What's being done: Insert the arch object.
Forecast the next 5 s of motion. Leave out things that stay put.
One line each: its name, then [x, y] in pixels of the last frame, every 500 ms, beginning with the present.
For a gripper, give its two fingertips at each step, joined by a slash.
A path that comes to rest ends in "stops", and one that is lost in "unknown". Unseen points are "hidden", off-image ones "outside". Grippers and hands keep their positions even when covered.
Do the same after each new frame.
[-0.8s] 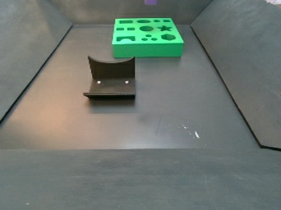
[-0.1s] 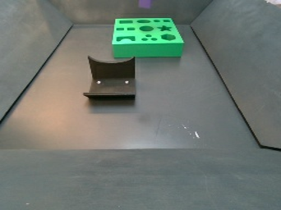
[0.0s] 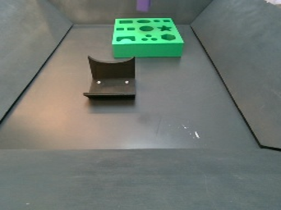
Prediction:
purple arch block: [143, 5] [137, 9] [132, 13] [131, 14] [127, 17] [124, 18] [124, 19] [124, 19] [125, 19] [126, 20] [126, 22]
robot gripper: outside outside outside outside outside outside outside [124, 1]/[124, 0] [125, 1]/[125, 0] [126, 5]/[126, 3] [126, 13]/[126, 11]

